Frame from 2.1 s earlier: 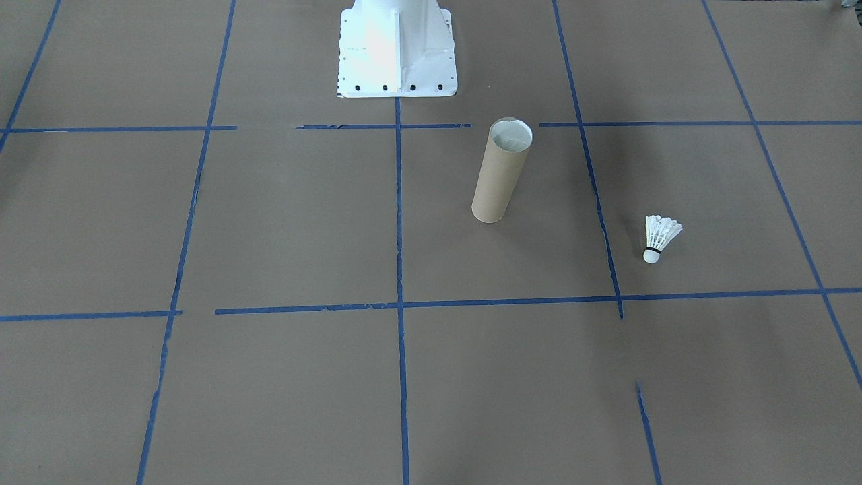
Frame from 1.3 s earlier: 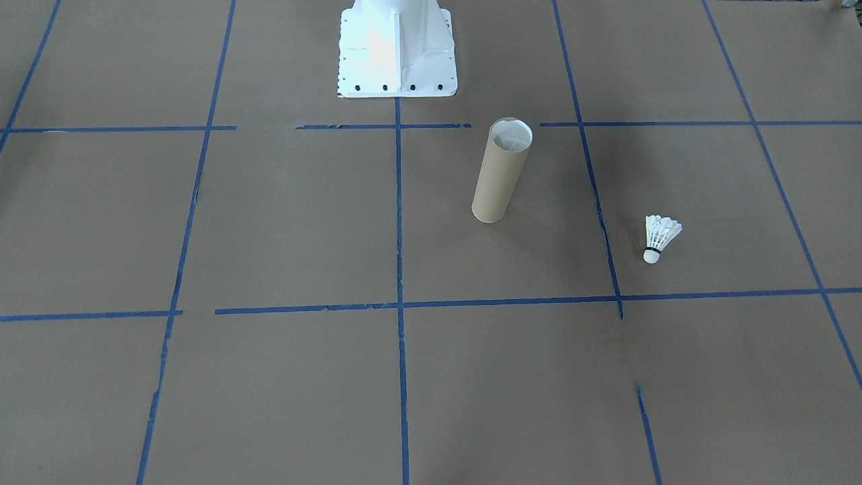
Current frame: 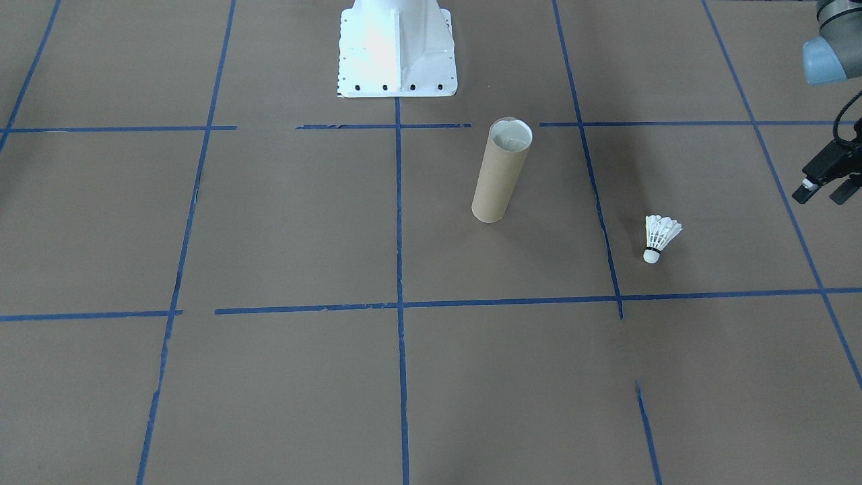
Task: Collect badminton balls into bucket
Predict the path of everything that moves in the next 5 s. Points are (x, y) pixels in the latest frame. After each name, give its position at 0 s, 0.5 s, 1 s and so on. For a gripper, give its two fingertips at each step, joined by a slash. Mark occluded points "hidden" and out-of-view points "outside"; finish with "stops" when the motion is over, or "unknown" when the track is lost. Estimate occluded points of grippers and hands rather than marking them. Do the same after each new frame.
white feather shuttlecock: (660, 237) (660, 237) (660, 237) (659, 237) (658, 236) (659, 232) (665, 218) (671, 204) (674, 190) (664, 173) (650, 142)
black robot gripper: (797, 201)/(835, 202) (742, 209)/(763, 207) (688, 217)/(695, 212) (679, 222)/(686, 217) (670, 227)/(677, 221) (663, 227)/(671, 222) (665, 213)/(673, 209) (667, 200)/(676, 195) (666, 186)/(675, 182) (651, 170)/(662, 164) (635, 140)/(648, 132)

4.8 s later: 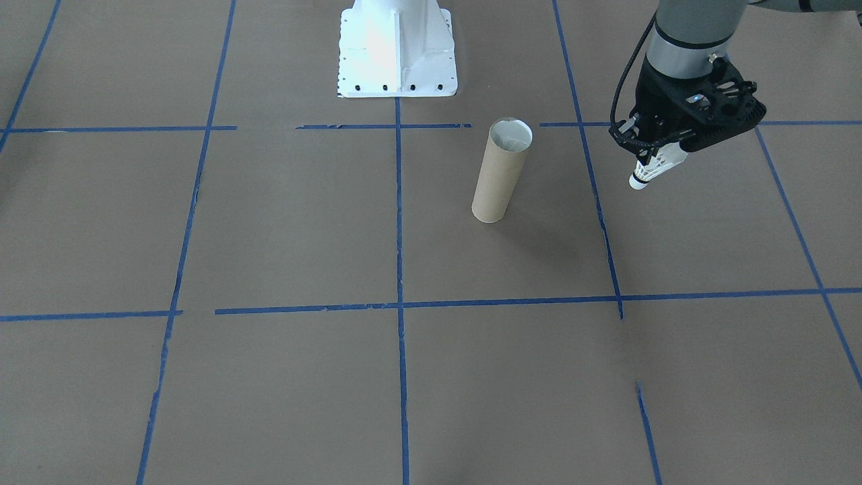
white feather shuttlecock: (659, 164) (642, 119) (605, 113) (565, 112) (527, 114) (510, 138) stops
black robot gripper: (644, 162)/(656, 155) (626, 117)/(639, 109) (588, 113)/(601, 104) (548, 114)/(561, 105) (510, 115)/(525, 105) (492, 122)/(533, 100) (573, 146)/(630, 134) (658, 171)/(730, 169) (704, 185)/(785, 189) outside outside

